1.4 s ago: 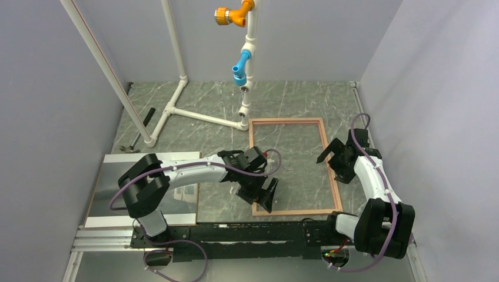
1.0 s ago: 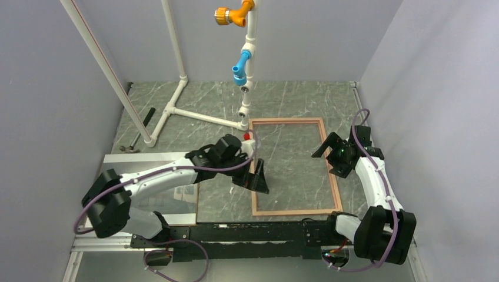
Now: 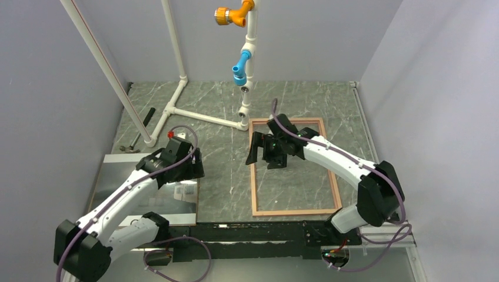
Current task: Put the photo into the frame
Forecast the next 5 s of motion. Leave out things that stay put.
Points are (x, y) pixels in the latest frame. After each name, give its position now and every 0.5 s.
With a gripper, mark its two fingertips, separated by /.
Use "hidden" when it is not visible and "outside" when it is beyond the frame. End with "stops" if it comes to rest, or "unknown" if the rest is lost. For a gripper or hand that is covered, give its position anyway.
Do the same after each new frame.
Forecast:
robot's left gripper: (183, 177)/(202, 173) (186, 185)/(206, 182) (206, 183)/(224, 180) (211, 178)/(227, 175) (176, 169)/(195, 164) (149, 162)/(170, 155) (144, 165)/(166, 159) (138, 158)/(163, 150) (144, 148)/(170, 140) (141, 145)/(168, 138) (141, 142)/(167, 135)
robot's right gripper: (247, 162)/(267, 167) (238, 171)/(259, 174) (239, 171)/(260, 174) (239, 169)/(259, 171) (214, 182)/(234, 179) (196, 204)/(214, 192) (198, 222)/(209, 201) (195, 224)/(202, 200) (192, 232)/(195, 207) (193, 226)/(194, 201) (194, 224)/(195, 200)

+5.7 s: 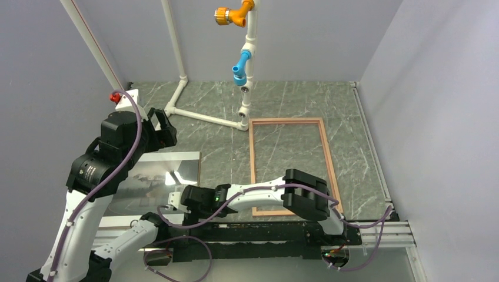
photo print with white border: (147, 188) (147, 188) (145, 187) (148, 183) (153, 179) (157, 176) stops
clear plastic sheet: (147, 188) (147, 188) (145, 187) (148, 183) (153, 179) (157, 176) stops
robot's left gripper: (149, 134)/(175, 129) (152, 133)/(179, 128) (152, 132)/(178, 127) (152, 134)/(179, 129) (156, 149)/(182, 145) (164, 166)/(189, 162) (167, 179)/(189, 171) (167, 170)/(188, 161) (167, 174)/(188, 165) (175, 183)/(192, 176) (189, 180)/(200, 176)
robot's right gripper: (201, 223)/(203, 200) (195, 228)/(197, 204) (190, 222)/(194, 198) (197, 206)/(206, 185) (210, 190)/(224, 173) (218, 171)/(235, 161) (210, 169)/(227, 160) (208, 169)/(215, 165) (218, 167)/(218, 167) (228, 172)/(228, 171) (229, 175)/(238, 173)

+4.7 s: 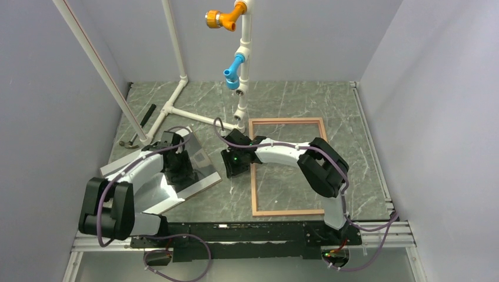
photo print with white border: (158, 175) (158, 175) (158, 175) (158, 175) (159, 176) (163, 181) (168, 188) stops
clear plastic sheet: (158, 175) (158, 175) (158, 175) (158, 175) (159, 176) (163, 181) (168, 188) stops
robot's left gripper: (181, 183)/(193, 178) (197, 178)/(210, 175) (179, 143)/(192, 138) (169, 135)/(181, 131) (166, 132)/(179, 129) (180, 138)/(192, 136) (194, 148)/(208, 145) (187, 157)/(201, 153) (196, 173)/(207, 169) (202, 170)/(212, 166) (202, 170)/(212, 166)
robot's right gripper: (228, 176)/(234, 174) (227, 174)/(237, 173) (227, 175)/(238, 174) (226, 183)/(236, 180) (226, 185)/(236, 183) (224, 183)/(234, 181) (220, 181)/(230, 180) (220, 177)/(229, 178) (216, 172)/(222, 175) (220, 164)/(224, 167) (218, 166)/(221, 169)

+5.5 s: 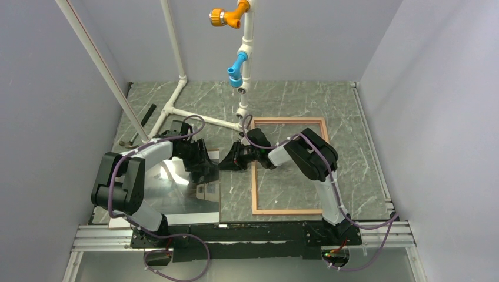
clear plastic sheet: (168, 189) (168, 189) (169, 189) (175, 188) (190, 186) (207, 184) (209, 184) (209, 184) (212, 185) (220, 187) (236, 188)
robot's left gripper: (202, 170)/(212, 166) (202, 170)/(212, 166) (197, 171)/(213, 166) (192, 172)/(208, 167) (191, 173)/(208, 168) (190, 171)/(207, 166) (190, 173)/(206, 169) (191, 177)/(207, 174) stops
robot's right gripper: (218, 166)/(219, 168) (218, 167)/(218, 167) (219, 168)/(220, 168) (223, 166)/(223, 166) (238, 162)/(238, 162) (273, 157)/(276, 159) (278, 147)/(291, 153) (265, 134)/(276, 138) (255, 150)/(261, 152) (260, 161)/(261, 162) (274, 161)/(274, 161)

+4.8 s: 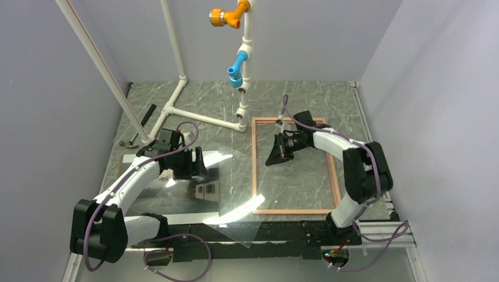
clear plastic sheet: (230, 189) (251, 185) (250, 189) (249, 189) (244, 194) (238, 198) (232, 202) stops
robot's left gripper: (192, 178)/(208, 175) (192, 177)/(208, 173) (189, 184)/(205, 179) (192, 197)/(207, 189) (196, 192)/(211, 185) (194, 188)/(209, 181) (192, 185)/(208, 178) (190, 189)/(206, 182) stops
robot's right gripper: (266, 163)/(267, 163) (290, 160)/(294, 162) (287, 162)/(304, 168) (262, 147)/(278, 151) (256, 161)/(271, 163) (253, 187)/(270, 186) (256, 181)/(274, 181) (259, 168)/(274, 173) (256, 172)/(266, 177) (254, 173)/(257, 176) (254, 174)/(254, 174)

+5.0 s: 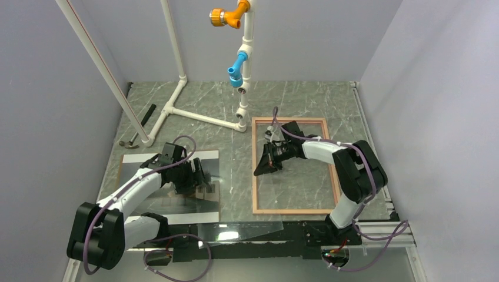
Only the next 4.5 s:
clear plastic sheet: (233, 200) (254, 179) (281, 160) (291, 151) (295, 150) (293, 157) stops
robot's left gripper: (192, 191)/(208, 185) (197, 187)/(213, 182) (221, 175)/(237, 174) (244, 183)/(258, 182) (252, 182)/(257, 181) (256, 175)/(256, 175) (255, 171)/(255, 171) (251, 172)/(260, 171) (252, 174)/(255, 174) (246, 177)/(254, 176)
robot's right gripper: (254, 173)/(255, 173) (278, 154)/(278, 154) (306, 134)/(307, 134) (317, 122)/(318, 122) (321, 121)/(322, 121) (319, 129)/(319, 130) (318, 131)/(318, 131) (318, 129)/(318, 130) (318, 129)/(318, 129) (315, 126)/(315, 126)

